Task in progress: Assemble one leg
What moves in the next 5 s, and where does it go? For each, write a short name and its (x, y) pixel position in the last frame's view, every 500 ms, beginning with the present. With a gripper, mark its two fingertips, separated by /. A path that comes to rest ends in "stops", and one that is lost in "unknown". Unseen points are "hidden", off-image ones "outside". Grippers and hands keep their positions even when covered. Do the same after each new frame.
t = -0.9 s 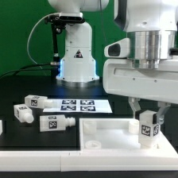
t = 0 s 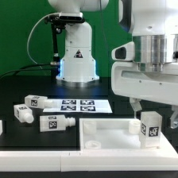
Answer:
gripper: (143, 120)/(170, 126) (136, 122)/(170, 123) (140, 123)/(164, 122) (144, 122)/(159, 124) (143, 120)/(152, 125) (146, 120)/(150, 124) (140, 118)/(164, 125) (136, 119)/(168, 125) (140, 122)/(167, 125) (148, 122)/(160, 126) (153, 122)/(157, 127)

